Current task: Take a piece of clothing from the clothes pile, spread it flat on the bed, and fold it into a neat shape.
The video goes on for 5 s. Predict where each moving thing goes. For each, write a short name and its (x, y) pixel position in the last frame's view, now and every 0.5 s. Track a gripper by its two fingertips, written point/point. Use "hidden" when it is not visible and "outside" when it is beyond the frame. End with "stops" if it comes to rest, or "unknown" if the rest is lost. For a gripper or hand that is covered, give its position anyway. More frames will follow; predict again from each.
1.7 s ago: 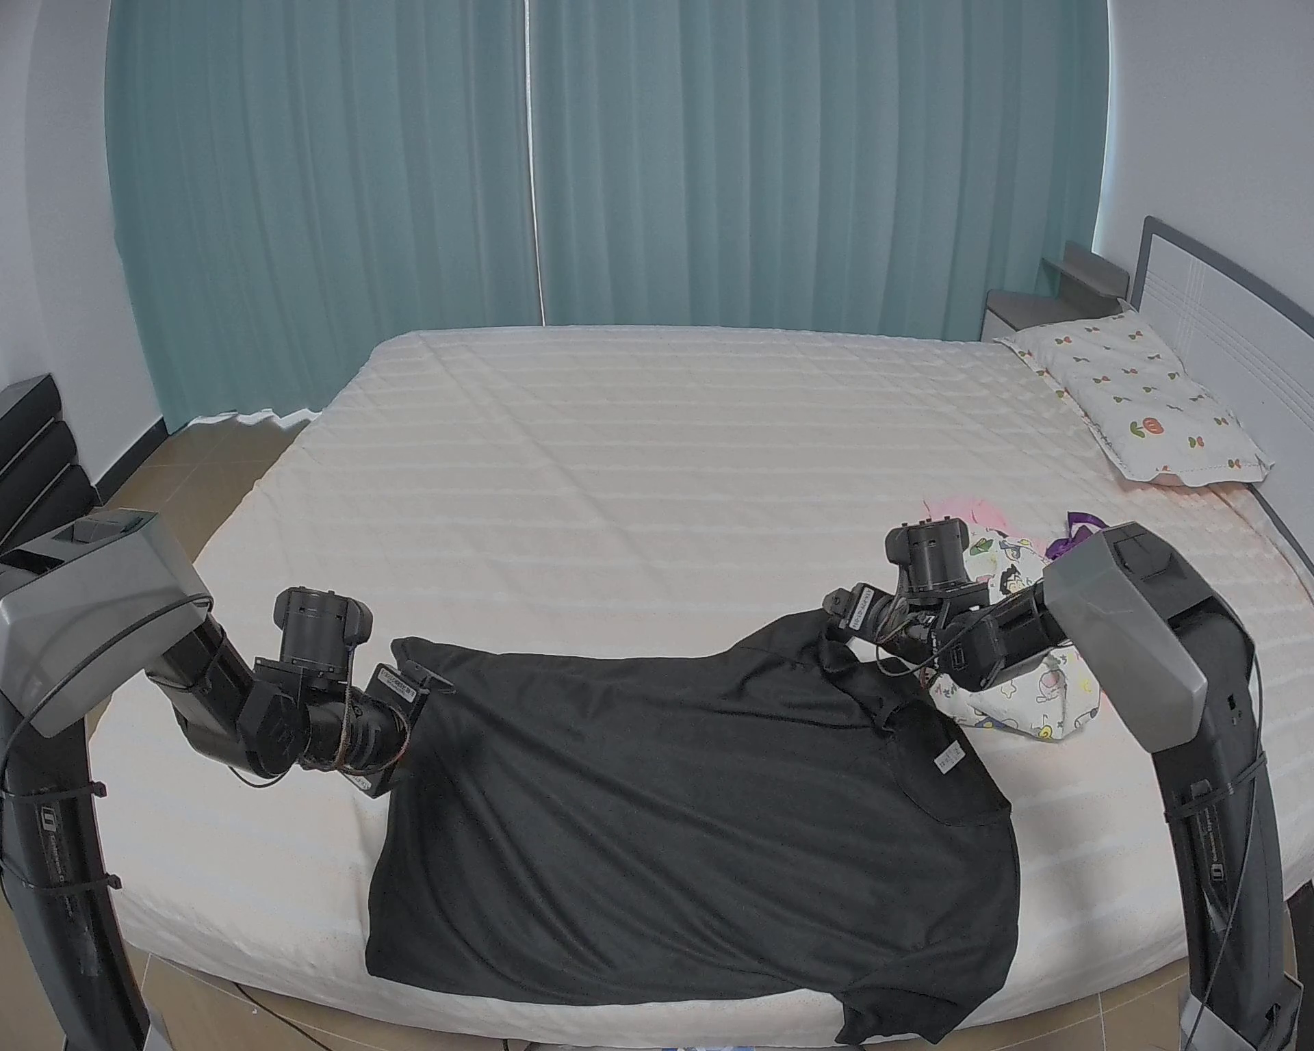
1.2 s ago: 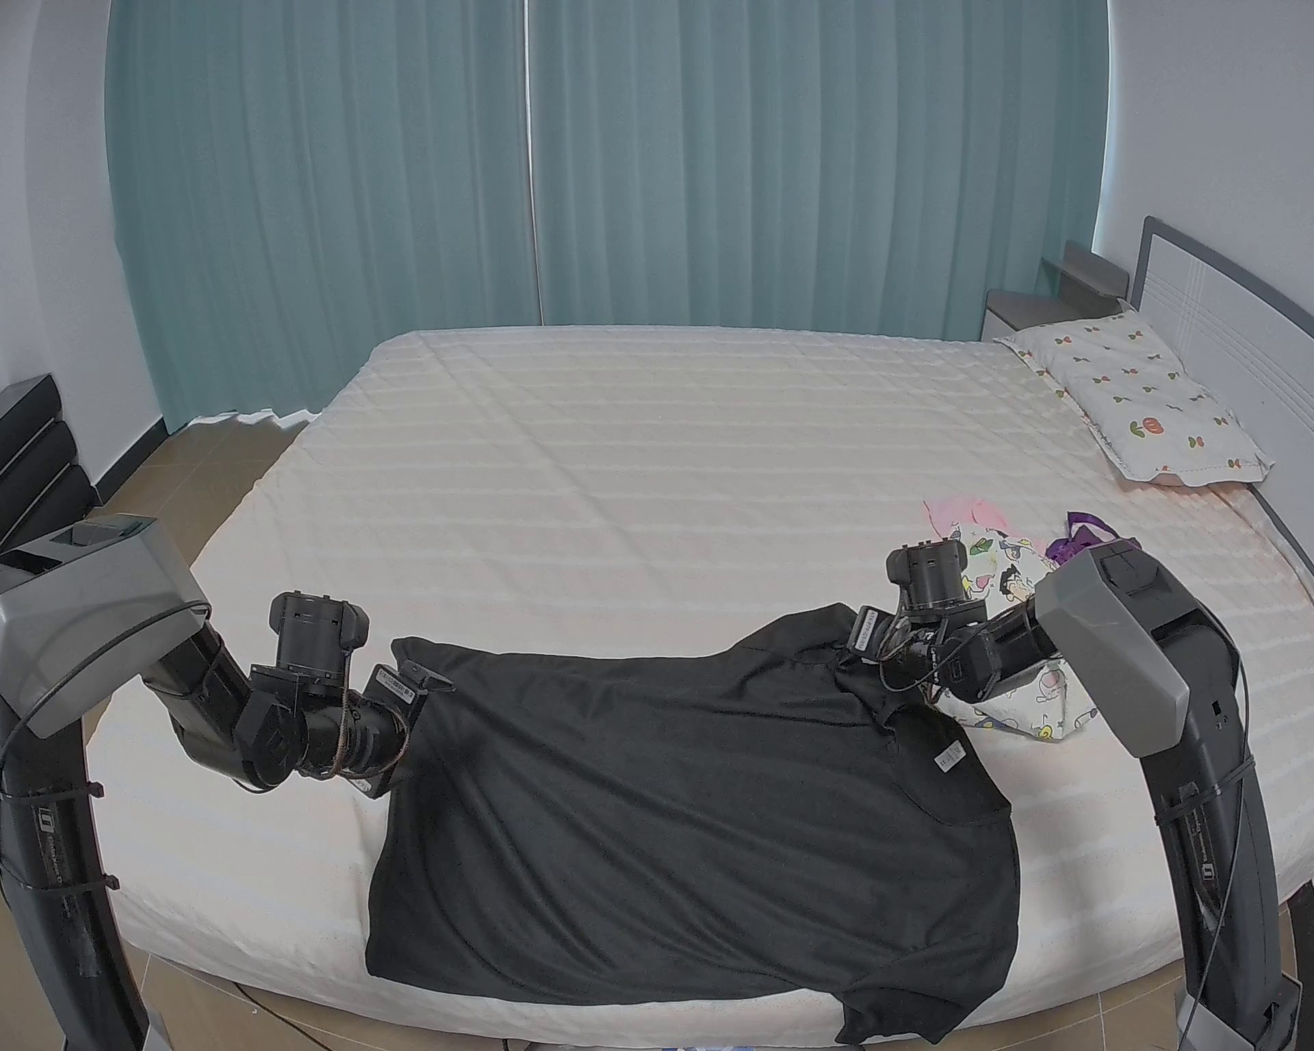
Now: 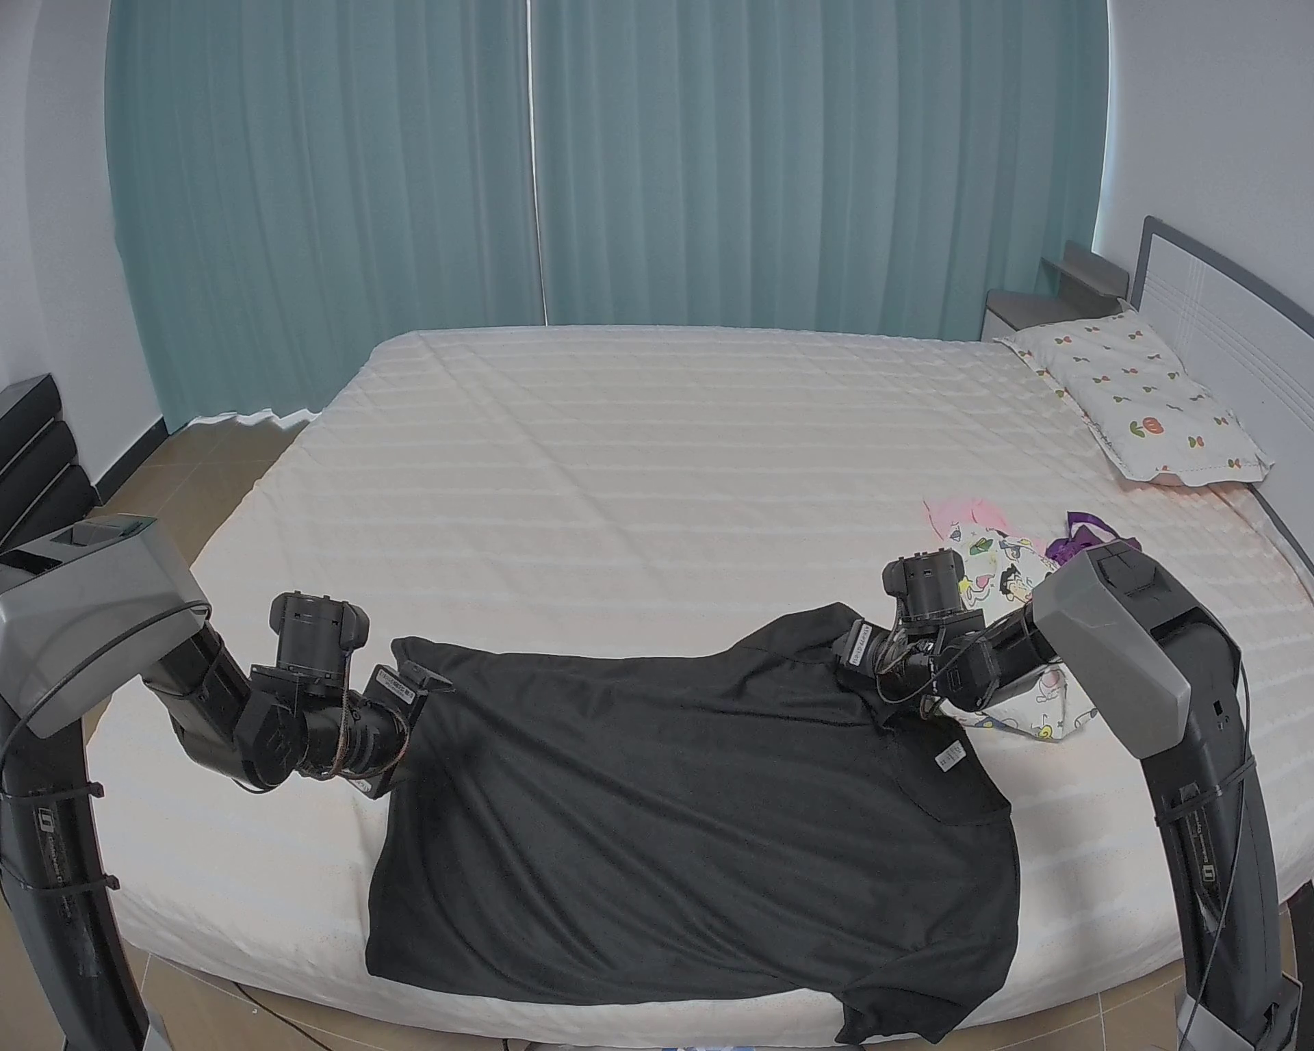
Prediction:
white cartoon-print garment: (1014, 645) (1014, 645) (1014, 645) (1014, 645) (1014, 645) (1018, 641) (1043, 620) (1088, 600) (1075, 611) stops
robot's right gripper: (852, 644)/(887, 658) (898, 620)/(902, 621) (874, 596)/(936, 631) (896, 628)/(959, 665) (925, 661)/(985, 704) (950, 668)/(980, 690) (1071, 621)/(1074, 625) (1119, 610)/(1128, 622) (1052, 614)/(1100, 661) (968, 640)/(1028, 674) (909, 690)/(972, 709)

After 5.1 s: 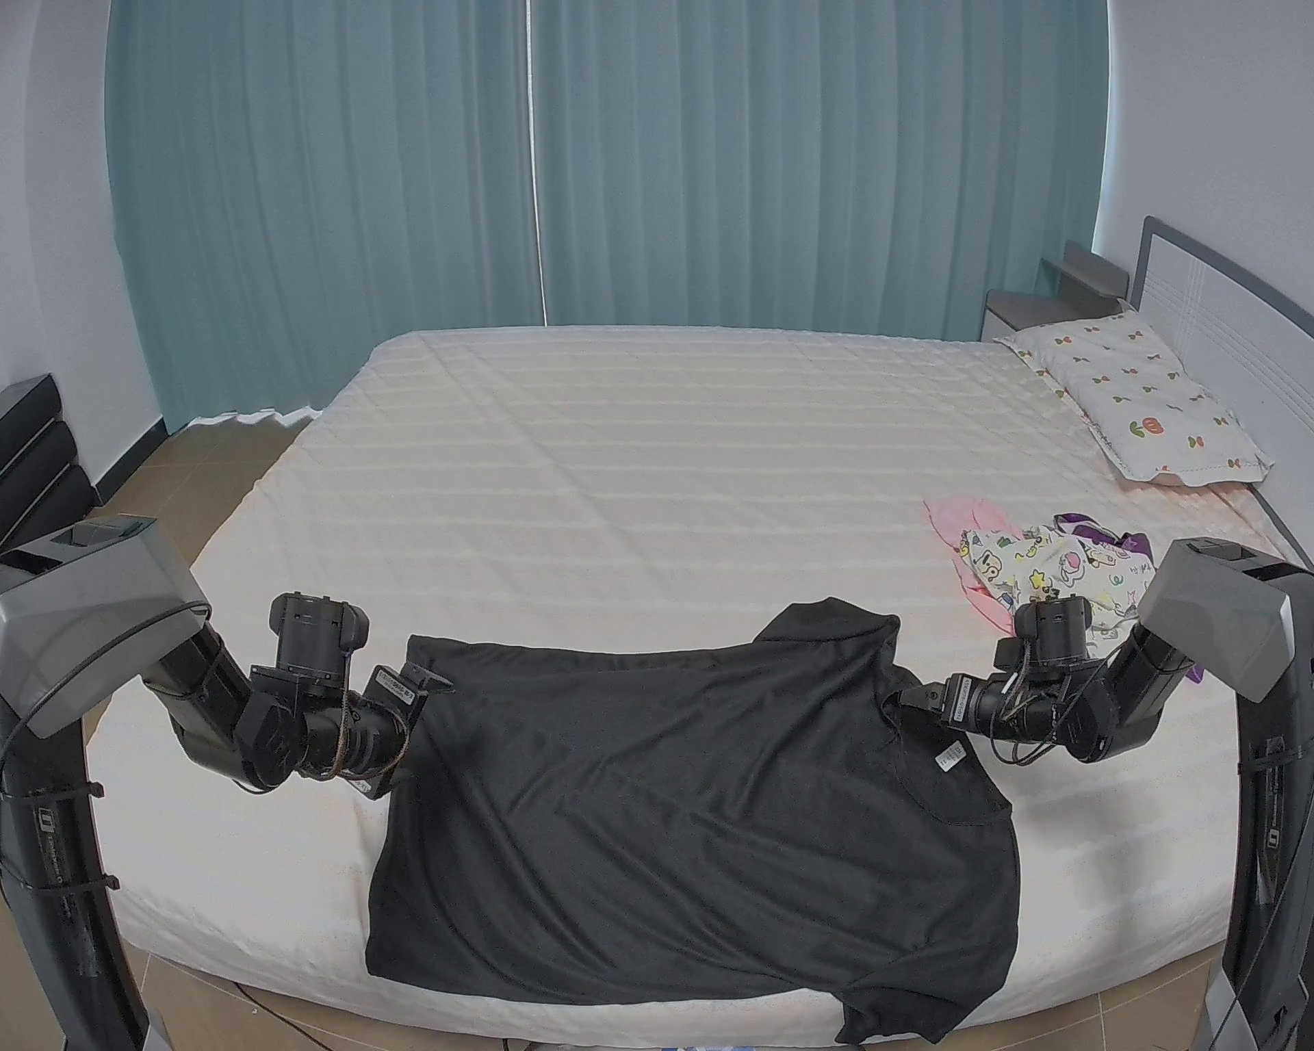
robot's right gripper: (907, 692)/(970, 711) (936, 701)/(946, 704) (981, 685)/(984, 686) (967, 670)/(1012, 699) (962, 654)/(1014, 692) (987, 645)/(1040, 684) (996, 689)/(1057, 714) (989, 677)/(1050, 696) (967, 622)/(1023, 657) (904, 622)/(965, 647) (913, 631)/(919, 633)

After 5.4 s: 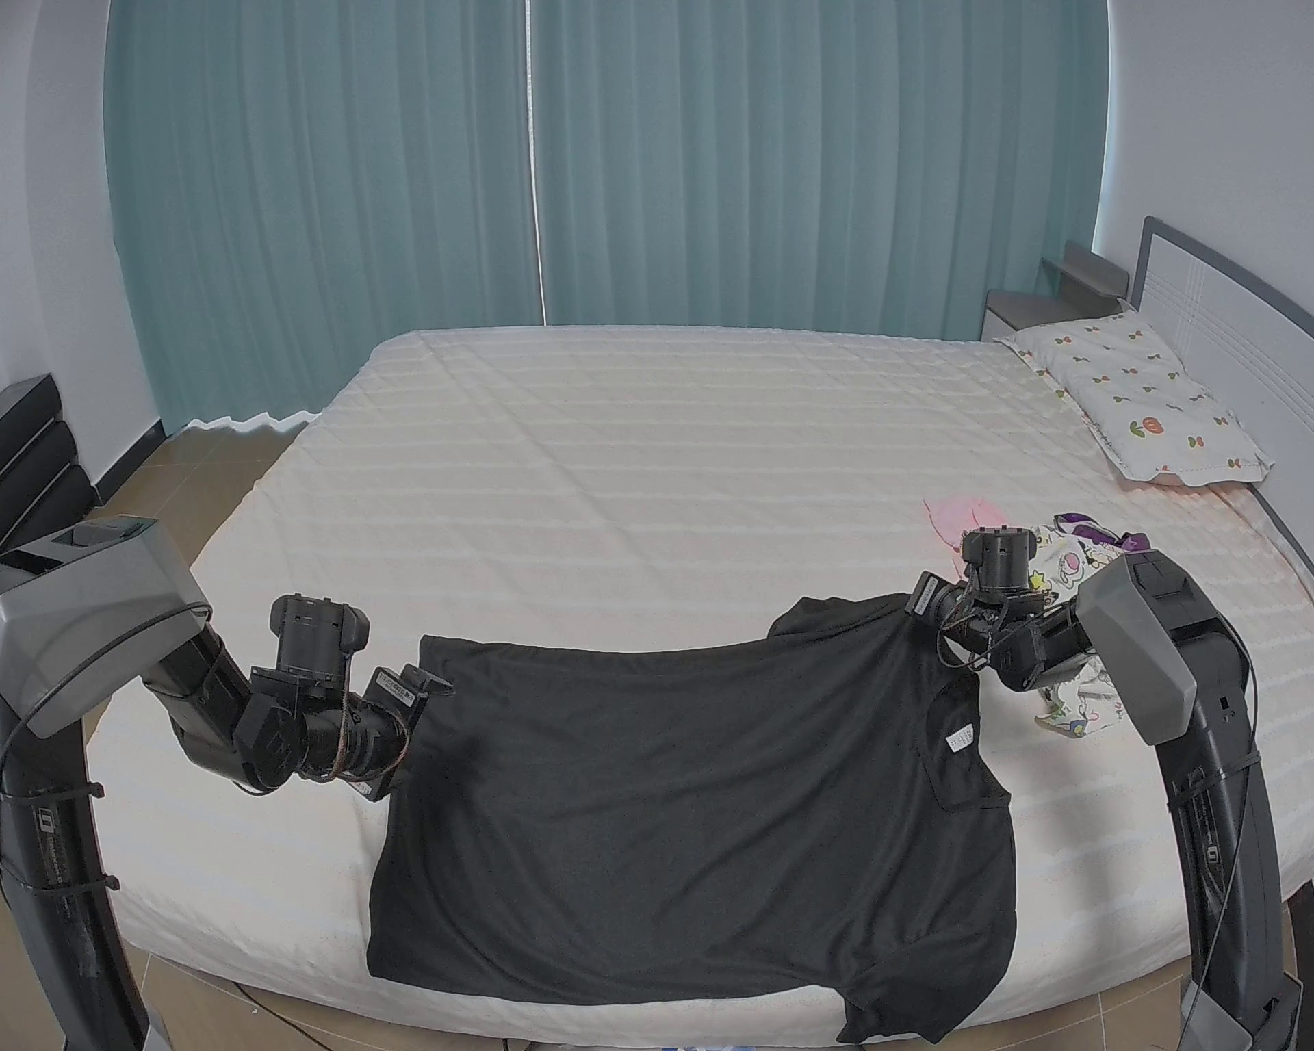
black T-shirt: (714, 811) (713, 813) (712, 798) (712, 754) (712, 731) (712, 729) (712, 728) (713, 727) stops
white cartoon-print garment: (1074, 614) (1074, 614) (1069, 603) (1058, 577) (1051, 564) stops
robot's left gripper: (412, 772)/(451, 691) (412, 773)/(451, 691) (409, 761)/(447, 677) (394, 820)/(444, 744) (375, 871)/(445, 820) (383, 876)/(461, 839) (418, 862)/(433, 855) (422, 820)/(427, 817) (444, 785)/(447, 781) (441, 773)/(444, 769) (443, 774)/(446, 769)
robot's right gripper: (925, 586)/(929, 588) (902, 577)/(959, 609) (936, 631)/(995, 669) (981, 695)/(1030, 750) (979, 751)/(1023, 806) (976, 756)/(1020, 811) (975, 757)/(1020, 811) (966, 765)/(1013, 816) (948, 784)/(1004, 825) (942, 773)/(987, 804) (978, 744)/(981, 746)

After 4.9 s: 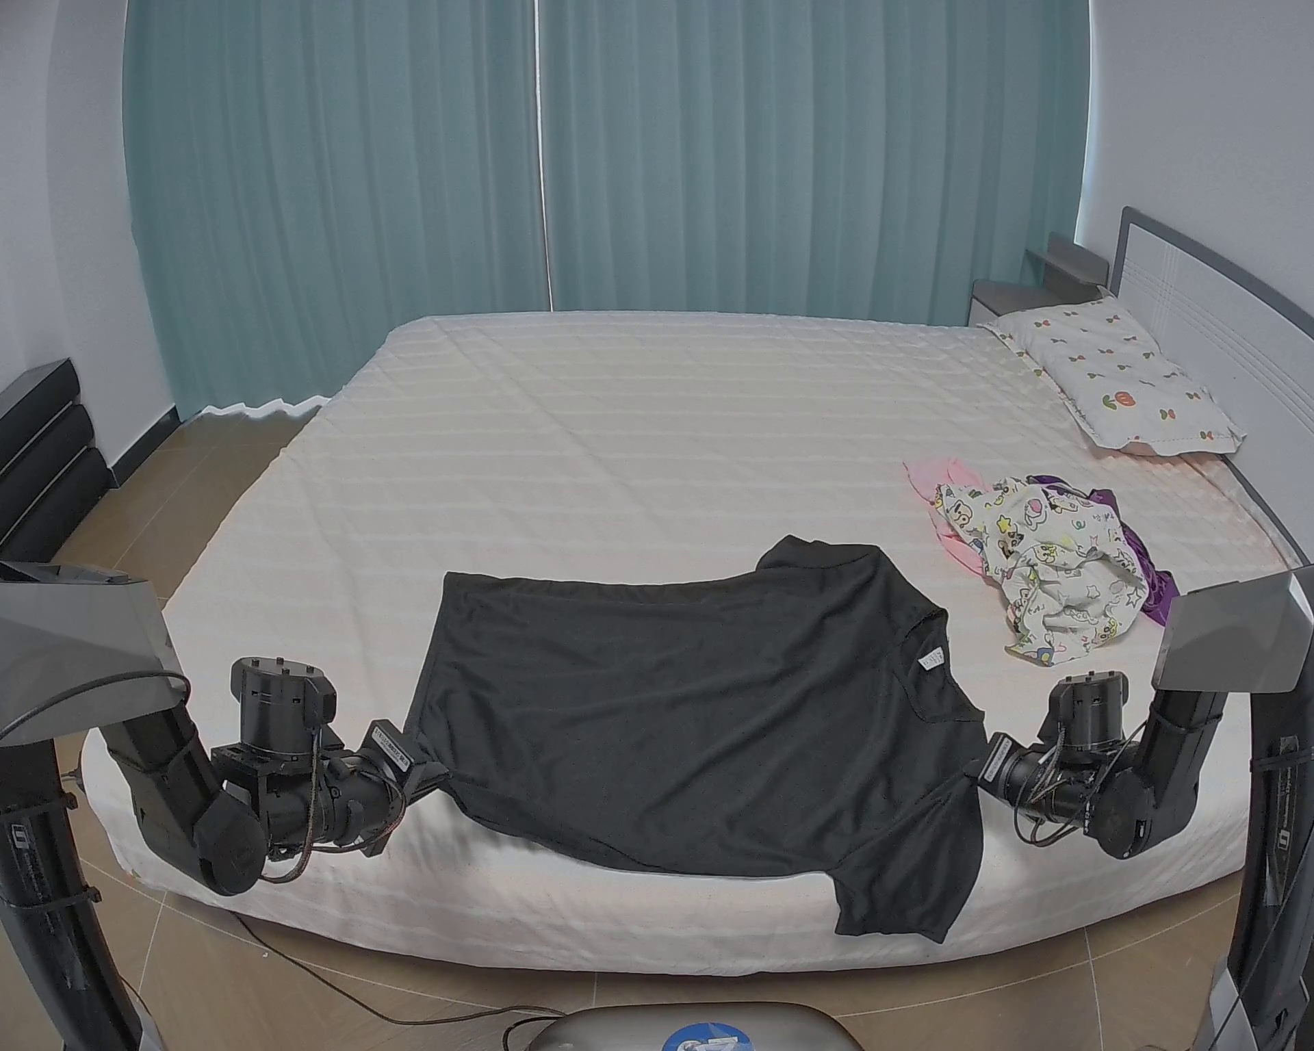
robot's left gripper: (443, 775)/(446, 770) (443, 772)/(445, 768) (442, 773)/(445, 769) (442, 774)/(445, 770) (442, 775)/(445, 770) (443, 775)/(445, 770) (438, 780)/(440, 776) (400, 808)/(404, 805) (398, 837)/(402, 835) (398, 866)/(402, 864) (393, 883)/(398, 882)
robot's right gripper: (976, 756)/(979, 758) (970, 695)/(973, 697) (942, 680)/(997, 718) (955, 779)/(1012, 814) (929, 825)/(991, 852) (962, 852)/(972, 856) (1010, 858)/(1013, 859) (1047, 795)/(1050, 798) (1053, 818)/(1055, 820) (1063, 867)/(1066, 868) (1069, 850)/(1072, 851)

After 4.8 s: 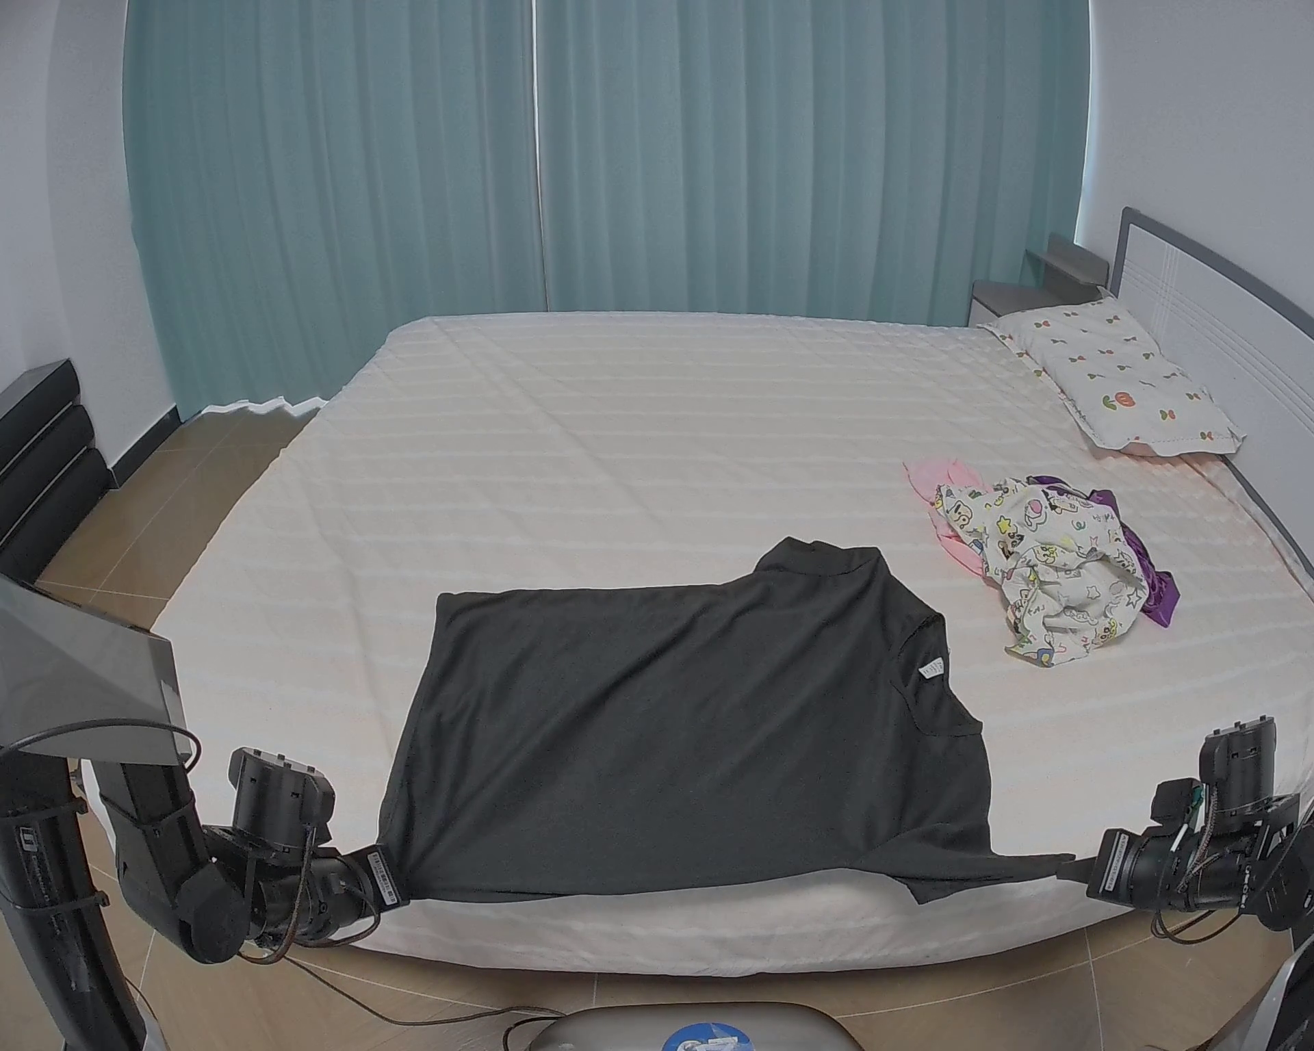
black T-shirt: (698, 733) (704, 720) (721, 690) (721, 681) (721, 681) (716, 699) (711, 709) stops
robot's left gripper: (393, 885)/(398, 884) (401, 831)/(405, 829) (400, 747)/(404, 744) (394, 717)/(398, 714) (398, 710)/(402, 706) (404, 741)/(407, 738) (422, 720)/(426, 717) (430, 716)/(434, 713) (412, 732)/(462, 678) (368, 741)/(422, 672) (379, 777)/(425, 700)
robot's right gripper: (1065, 864)/(1068, 865) (1072, 771)/(1075, 773) (1050, 649)/(1053, 651) (1046, 638)/(1049, 640) (1053, 640)/(1056, 642) (1045, 645)/(1048, 647) (1003, 634)/(1006, 636) (977, 626)/(980, 627) (943, 634)/(984, 660) (944, 627)/(998, 675) (956, 661)/(992, 732)

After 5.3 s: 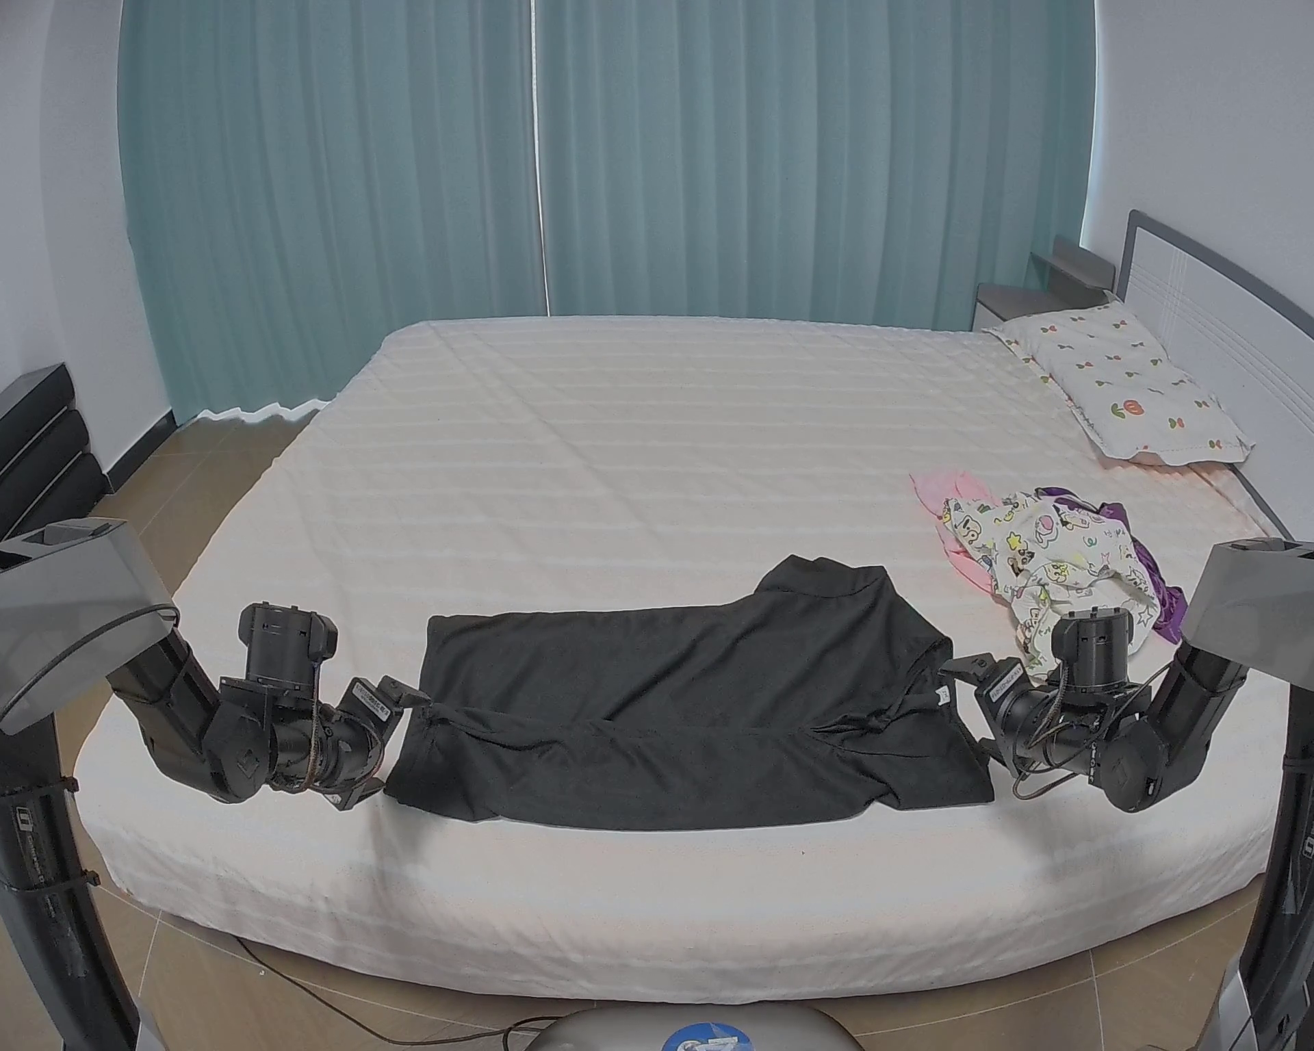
black T-shirt: (704, 708) (706, 753) (706, 762) stops
white cartoon-print garment: (1059, 579) (1073, 606) stops
robot's right gripper: (944, 666)/(979, 737) (903, 677)/(943, 745) (879, 682)/(925, 742) (876, 699)/(927, 755) (908, 735)/(911, 738) (919, 723)/(922, 726) (928, 778)/(932, 780) (888, 819)/(950, 852) (920, 776)/(990, 817) (904, 761)/(971, 797) (955, 766)/(959, 768)

